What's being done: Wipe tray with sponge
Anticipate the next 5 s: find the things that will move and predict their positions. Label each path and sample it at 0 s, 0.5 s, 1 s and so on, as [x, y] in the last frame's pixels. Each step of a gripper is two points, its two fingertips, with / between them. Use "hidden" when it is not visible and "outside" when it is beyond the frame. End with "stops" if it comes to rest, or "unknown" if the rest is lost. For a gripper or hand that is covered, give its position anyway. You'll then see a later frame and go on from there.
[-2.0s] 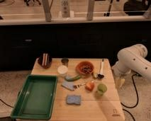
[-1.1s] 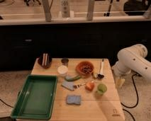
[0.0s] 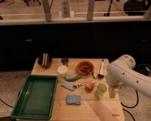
robot's right gripper: [111, 98]/[106, 79] [107, 101]/[101, 82] [101, 103]/[94, 84] [93, 105]/[87, 87] [87, 107]/[82, 89] [84, 108]/[79, 90] [81, 108]/[78, 91] [81, 108]/[78, 91] [80, 109]/[79, 92] [81, 109]/[80, 93] [80, 105]/[80, 97]

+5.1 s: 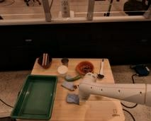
blue sponge: [73, 99] [74, 99] [74, 99] [74, 99] [73, 98] [71, 97] [69, 97] [65, 95] [61, 93] [56, 91] [51, 89]
robot's right gripper: [80, 105]/[80, 97] [81, 100]/[81, 99] [81, 101]/[81, 99] [81, 104]/[81, 94] [80, 103]/[80, 96] [79, 99]/[79, 97] [77, 99]/[77, 96] [74, 96]/[74, 94] [70, 93]/[70, 92] [65, 91]/[65, 89] [61, 89]/[61, 88]

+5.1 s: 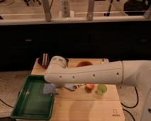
blue sponge: [50, 89] [44, 88] [39, 89] [37, 89] [36, 89] [34, 89] [33, 90] [31, 91] [30, 93] [30, 95] [30, 96]
robot's right gripper: [59, 89]/[59, 87] [53, 88]/[53, 87] [49, 88]/[49, 86] [46, 87]/[46, 86] [44, 88]/[44, 86] [42, 88]/[42, 87] [40, 88]/[40, 87] [39, 89]/[39, 88] [37, 90]/[37, 89] [37, 92]/[36, 91] [36, 93]/[35, 92]

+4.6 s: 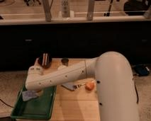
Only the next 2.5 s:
blue sponge: [30, 95] [30, 96] [30, 97] [29, 98] [29, 98] [29, 99]
robot's right gripper: [37, 92]/[36, 91] [36, 93]/[35, 92] [36, 94]/[36, 93] [36, 94]/[35, 93] [35, 94]/[35, 93] [35, 95]/[34, 94]

